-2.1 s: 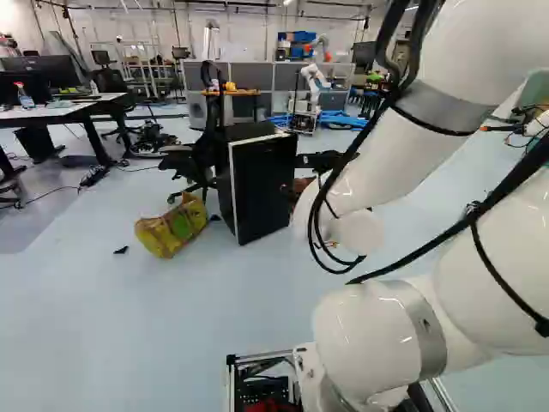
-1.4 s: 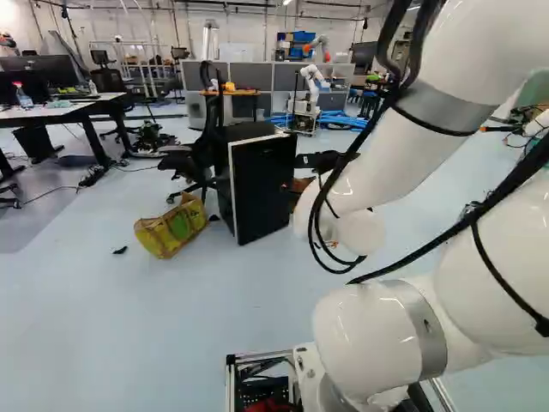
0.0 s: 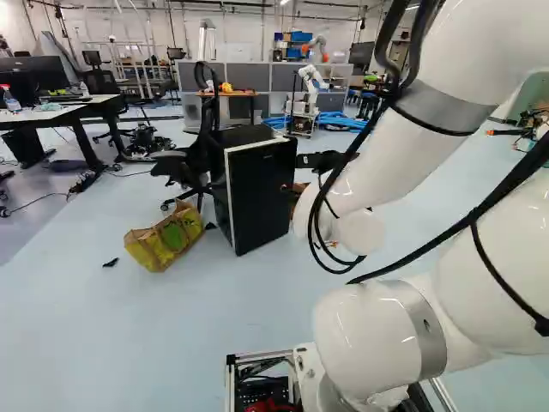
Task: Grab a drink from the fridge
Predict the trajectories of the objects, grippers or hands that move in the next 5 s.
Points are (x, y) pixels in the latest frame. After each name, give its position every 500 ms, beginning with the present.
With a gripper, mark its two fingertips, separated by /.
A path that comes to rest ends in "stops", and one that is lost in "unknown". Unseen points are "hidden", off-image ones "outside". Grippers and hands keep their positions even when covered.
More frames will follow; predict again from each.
black mini fridge door: (261, 196) (267, 199) (274, 202) (282, 206) (292, 210) (300, 213) (308, 216) (315, 220) (319, 224) stops

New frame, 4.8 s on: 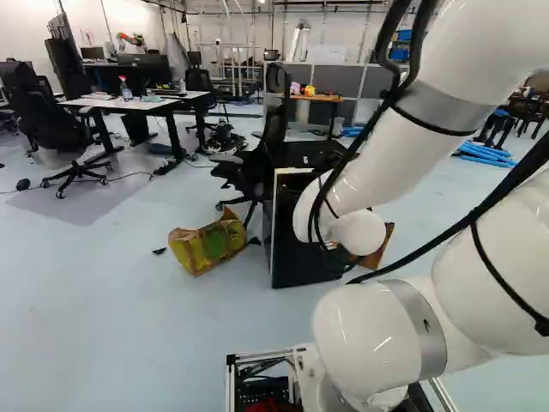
robot's right gripper: (281, 186)/(318, 186) (278, 186)/(316, 186) (272, 185)/(309, 185) (270, 184)/(307, 188) (271, 184)/(308, 193) (268, 183)/(305, 195) (262, 185)/(299, 196) (255, 186)/(292, 195) (253, 183)/(288, 192) (257, 185)/(292, 193) (262, 186)/(297, 195)

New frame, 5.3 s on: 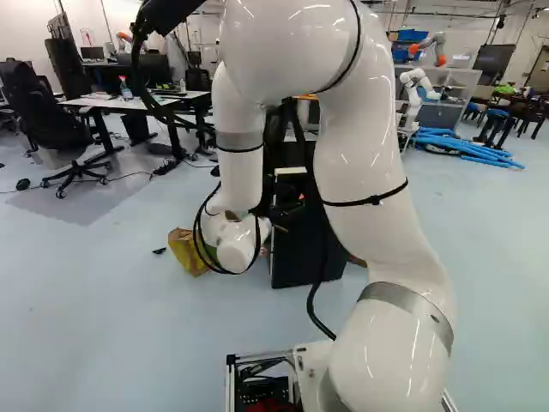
robot's right gripper: (264, 187)/(298, 197) (271, 186)/(303, 198) (272, 182)/(302, 196) (275, 181)/(304, 195) (274, 181)/(304, 195) (273, 180)/(301, 194) (272, 179)/(299, 194) (273, 177)/(299, 193) (276, 177)/(301, 193) (278, 178)/(304, 194) (278, 184)/(306, 199)

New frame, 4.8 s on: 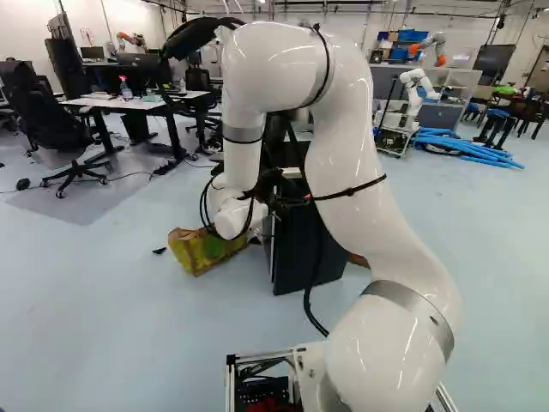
black mini fridge door: (319, 231) (320, 233) (320, 233) (319, 229) (319, 228) (319, 228) (321, 235) (322, 238) (325, 242) (329, 248) (337, 253)
robot's right gripper: (278, 181)/(305, 197) (279, 186)/(307, 201) (273, 184)/(302, 199) (273, 180)/(299, 196) (276, 176)/(301, 193) (277, 179)/(303, 196) (283, 188)/(311, 205) (288, 191)/(316, 209) (295, 195)/(323, 215) (308, 203)/(337, 225) (331, 210)/(359, 235)

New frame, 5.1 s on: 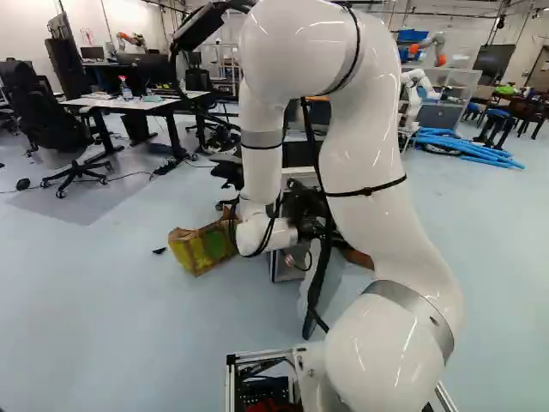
black mini fridge door: (339, 254) (353, 259) (373, 261) (386, 258) (398, 255) (405, 252) (409, 250) stops
robot's right gripper: (335, 211)/(364, 238) (362, 221)/(386, 254) (386, 227)/(402, 264) (406, 226)/(411, 262) (422, 227)/(418, 261) (434, 223)/(428, 255) (432, 216)/(430, 248) (422, 210)/(432, 243) (407, 206)/(427, 237) (387, 202)/(416, 230) (362, 200)/(396, 222)

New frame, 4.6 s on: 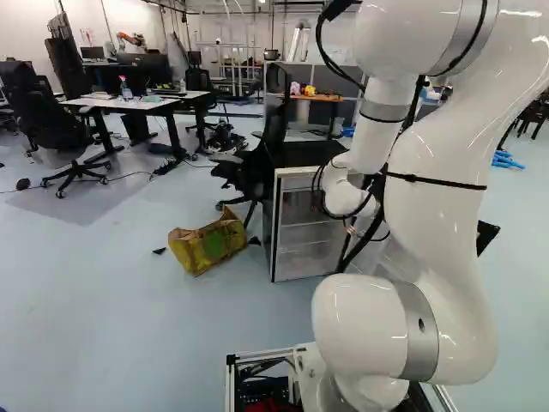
robot's right gripper: (382, 202)/(412, 228) (357, 200)/(392, 221) (336, 200)/(370, 214) (316, 204)/(350, 212) (303, 209)/(335, 213) (295, 210)/(325, 212) (293, 214)/(323, 217) (292, 213)/(320, 216) (293, 209)/(320, 212) (296, 207)/(322, 210) (297, 206)/(323, 209)

